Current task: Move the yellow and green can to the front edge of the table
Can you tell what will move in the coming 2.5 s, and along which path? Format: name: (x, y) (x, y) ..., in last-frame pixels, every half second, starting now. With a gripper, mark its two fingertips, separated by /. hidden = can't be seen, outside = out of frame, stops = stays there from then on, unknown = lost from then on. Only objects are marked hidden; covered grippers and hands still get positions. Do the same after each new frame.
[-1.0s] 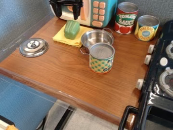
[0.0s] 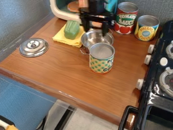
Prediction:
yellow and green can: (102, 58) (102, 58) (98, 61) (88, 68) (74, 74) (67, 77)
small steel pot: (97, 42) (97, 42) (98, 43) (101, 44) stops
black robot gripper: (87, 32)/(104, 36) (101, 39)/(118, 46) (104, 46)/(120, 57) (89, 53)/(104, 66) (76, 57)/(90, 70) (70, 60)/(83, 74)

